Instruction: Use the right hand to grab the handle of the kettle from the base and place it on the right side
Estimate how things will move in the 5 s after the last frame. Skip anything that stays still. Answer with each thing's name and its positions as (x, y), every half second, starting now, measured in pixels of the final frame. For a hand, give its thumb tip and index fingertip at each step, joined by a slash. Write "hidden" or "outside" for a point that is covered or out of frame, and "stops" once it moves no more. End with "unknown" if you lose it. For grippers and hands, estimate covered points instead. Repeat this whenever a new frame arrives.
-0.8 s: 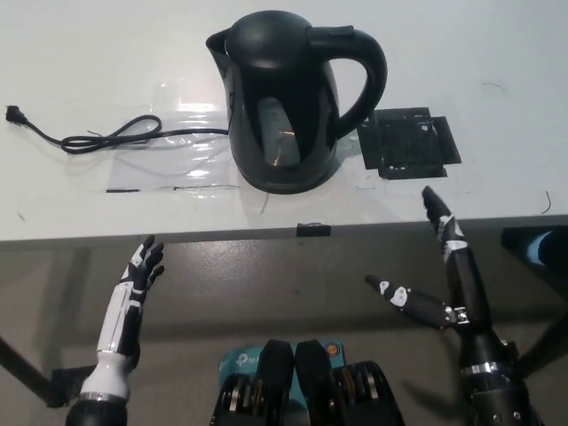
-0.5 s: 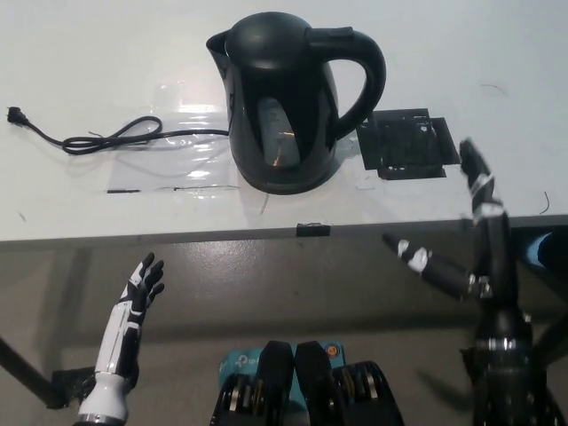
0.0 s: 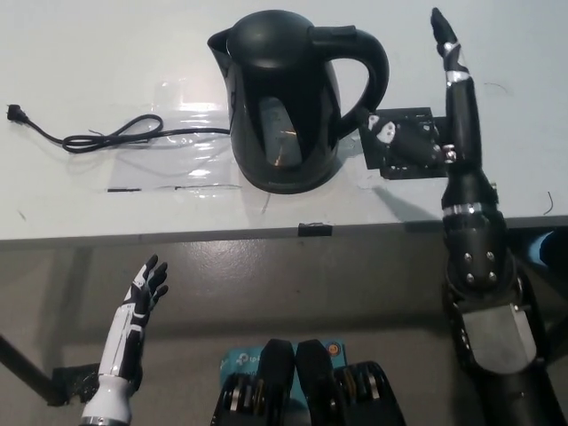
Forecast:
black electric kettle: (288, 99) (288, 99) (288, 99) (288, 99) (291, 99) (297, 84) (312, 61) (353, 21) (404, 17) (419, 59) (429, 71)
left robot hand: (147, 265)/(155, 256) (151, 273)/(158, 263) (152, 276)/(160, 266) (152, 276)/(160, 266) (151, 275)/(159, 266) (148, 270)/(156, 261) (146, 267)/(154, 257) (147, 267)/(155, 257) (147, 268)/(156, 258) (147, 273)/(156, 263) (146, 279)/(155, 269)
right robot hand: (359, 111)/(435, 9) (352, 100)/(418, 4) (347, 86)/(409, 1) (339, 75)/(400, 0) (348, 62)/(371, 12) (355, 48)/(366, 8) (368, 34)/(388, 0) (415, 8)/(443, 0) (469, 2)/(490, 0) (477, 40)/(489, 3) (488, 52)/(519, 1)

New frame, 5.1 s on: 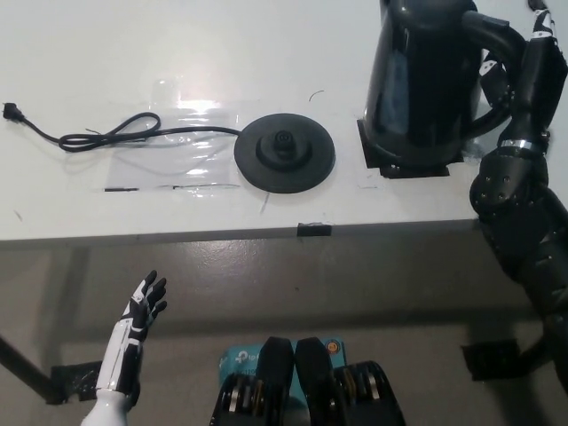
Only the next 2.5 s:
black electric kettle: (431, 72) (426, 75) (422, 77) stops
left robot hand: (146, 280)/(154, 271) (146, 280)/(155, 271) (146, 279)/(154, 269) (142, 275)/(151, 265) (140, 272)/(149, 262) (139, 258)/(148, 248)
right robot hand: (491, 53)/(527, 0) (481, 66)/(523, 0) (464, 83)/(505, 9) (451, 83)/(520, 0) (509, 106)/(566, 13) (387, 287)/(452, 187)

